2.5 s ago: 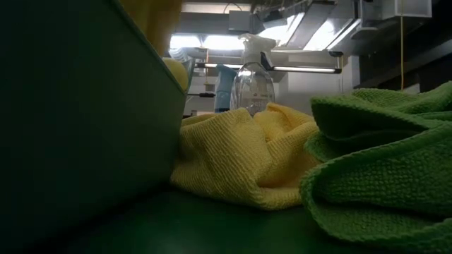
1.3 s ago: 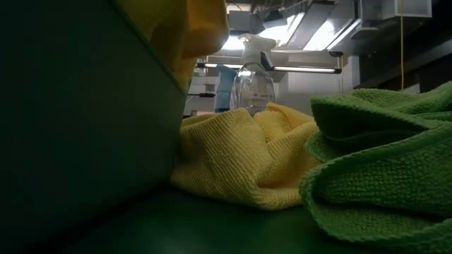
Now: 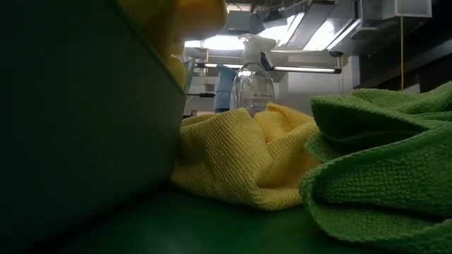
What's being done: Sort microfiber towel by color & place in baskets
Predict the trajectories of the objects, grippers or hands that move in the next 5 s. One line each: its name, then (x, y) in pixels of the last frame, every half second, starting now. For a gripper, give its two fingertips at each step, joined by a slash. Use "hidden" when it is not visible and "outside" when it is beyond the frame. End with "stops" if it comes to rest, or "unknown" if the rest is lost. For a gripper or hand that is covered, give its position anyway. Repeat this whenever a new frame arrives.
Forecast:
green microfiber towel: hidden hidden hidden (444, 42) (408, 45) (346, 49) (299, 32) (292, 25) (286, 18) hidden hidden

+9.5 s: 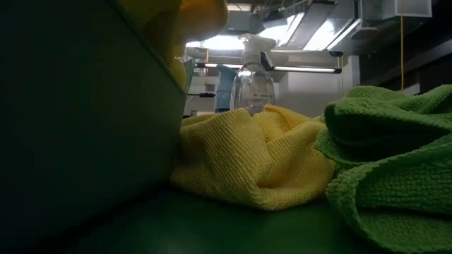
black robot gripper: outside outside outside (367, 30)/(399, 64) (372, 47)/(408, 88) (369, 44)/(406, 87) stops

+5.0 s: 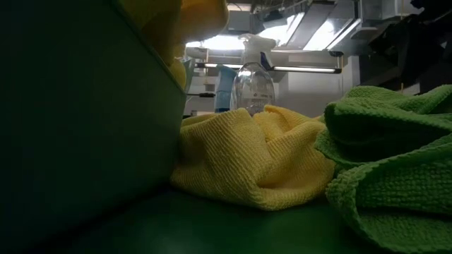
black robot gripper: (369, 44)/(405, 87) (369, 44)/(405, 87) (369, 44)/(405, 87) (368, 43)/(399, 85) (367, 43)/(393, 83) stops

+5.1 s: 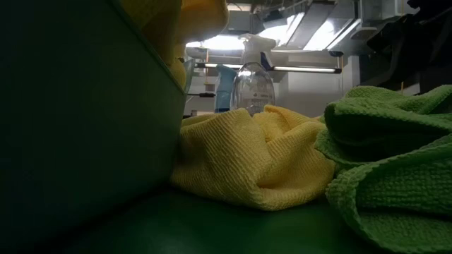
black robot gripper: (367, 43)/(391, 83) (367, 43)/(391, 83) (367, 43)/(391, 83) (367, 43)/(391, 83) (367, 43)/(391, 83) (367, 43)/(391, 83) (367, 43)/(391, 83) (367, 43)/(391, 83) (365, 41)/(388, 83) (363, 39)/(383, 82) (362, 39)/(380, 82)

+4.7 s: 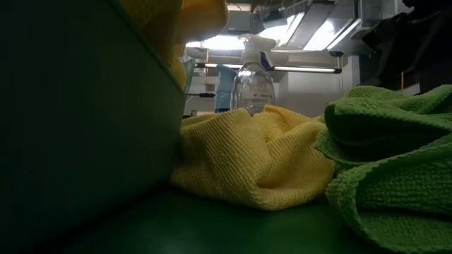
black robot gripper: (362, 39)/(380, 82) (362, 39)/(380, 82) (362, 39)/(380, 82) (362, 39)/(380, 82) (362, 39)/(380, 82) (362, 39)/(380, 82) (362, 39)/(380, 82) (362, 39)/(380, 82) (362, 39)/(380, 82) (366, 43)/(381, 83) (366, 41)/(376, 68)

